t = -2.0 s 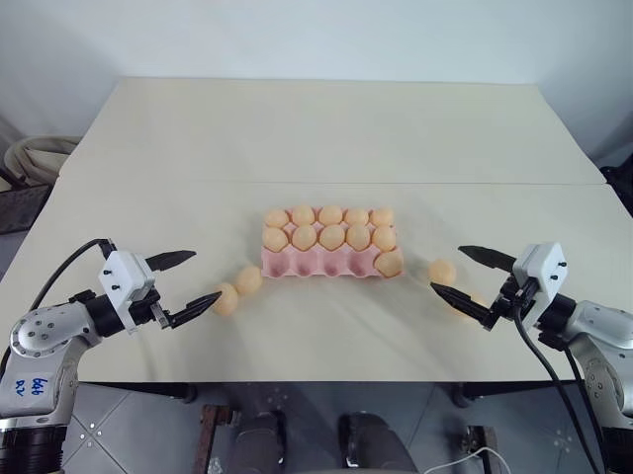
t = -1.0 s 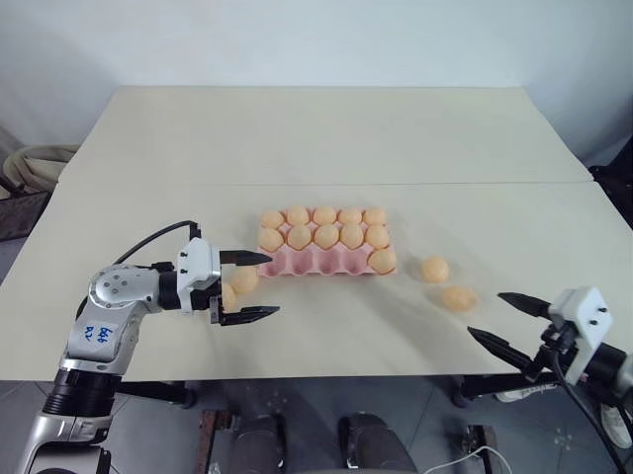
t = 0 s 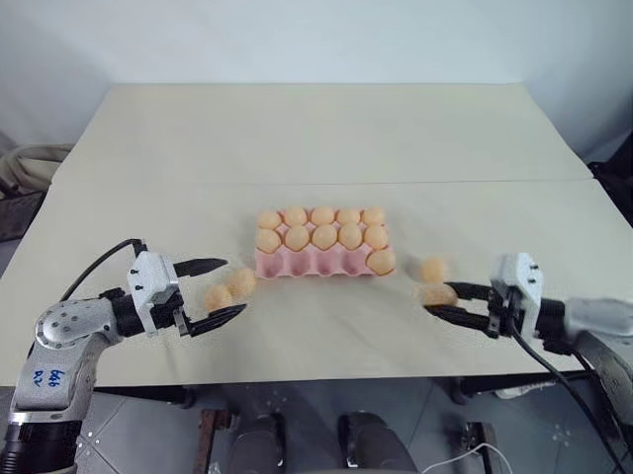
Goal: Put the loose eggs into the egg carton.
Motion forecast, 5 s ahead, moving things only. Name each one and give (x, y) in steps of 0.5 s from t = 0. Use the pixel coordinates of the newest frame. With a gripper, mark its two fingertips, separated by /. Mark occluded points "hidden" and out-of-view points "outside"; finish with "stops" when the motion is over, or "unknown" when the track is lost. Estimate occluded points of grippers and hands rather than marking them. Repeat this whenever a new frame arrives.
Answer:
beige egg: (437, 296) (374, 266) (363, 260) (358, 259) (363, 259) stops
beige egg: (432, 270) hidden (445, 273) (437, 270) (441, 272) (444, 275) (368, 255) (335, 259) stops
left gripper: (228, 262)/(247, 305) (216, 269)/(239, 311) (238, 260)/(258, 303) (266, 254)/(280, 298) (235, 267)/(255, 308) (228, 269)/(249, 311) (211, 274)/(237, 312) (203, 272)/(232, 308) (175, 287)/(209, 316) (180, 301)/(213, 326) (215, 287)/(241, 309)
right gripper: (443, 283)/(423, 306) (376, 250)/(361, 276) (447, 248)/(420, 278) (511, 287)/(478, 318) (460, 251)/(433, 276) (450, 266)/(429, 284) (373, 247)/(356, 270) (356, 235)/(341, 273) (432, 253)/(415, 296) (443, 265)/(427, 311) (439, 272)/(422, 318)

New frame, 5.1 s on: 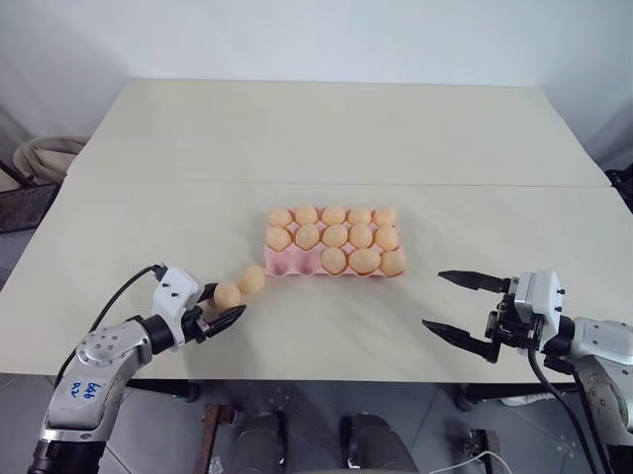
beige egg: (226, 295) (231, 285) (273, 261) (308, 253) (308, 259) (311, 260) (310, 259) (315, 260) stops
beige egg: (251, 279) (253, 279) (260, 277) (256, 276) (254, 276) (255, 276) (248, 273) (241, 265) (261, 264) (260, 259) (258, 254)
left gripper: (222, 284)/(246, 305) (226, 275)/(249, 294) (268, 250)/(289, 275) (278, 239)/(299, 268) (228, 247)/(254, 280) (215, 260)/(243, 290) (244, 252)/(265, 278) (246, 249)/(263, 271) (273, 240)/(291, 266) (234, 237)/(255, 261) (255, 233)/(273, 254)
right gripper: (438, 274)/(421, 320) (439, 276)/(422, 321) (445, 283)/(427, 327) (446, 284)/(426, 328) (435, 278)/(417, 324) (426, 278)/(412, 324) (426, 281)/(412, 327) (427, 284)/(412, 329) (427, 280)/(411, 324) (425, 282)/(409, 326) (421, 282)/(406, 326)

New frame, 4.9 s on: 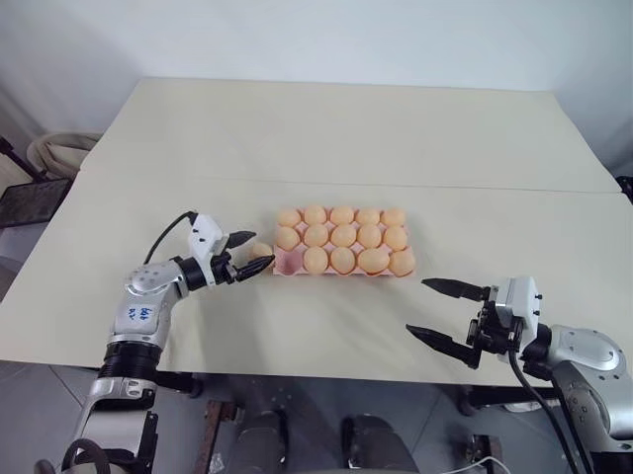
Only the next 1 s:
beige egg: (260, 257) (250, 245) (289, 255)
left gripper: (256, 233)/(275, 256) (249, 232)/(267, 247) (292, 240)/(304, 260)

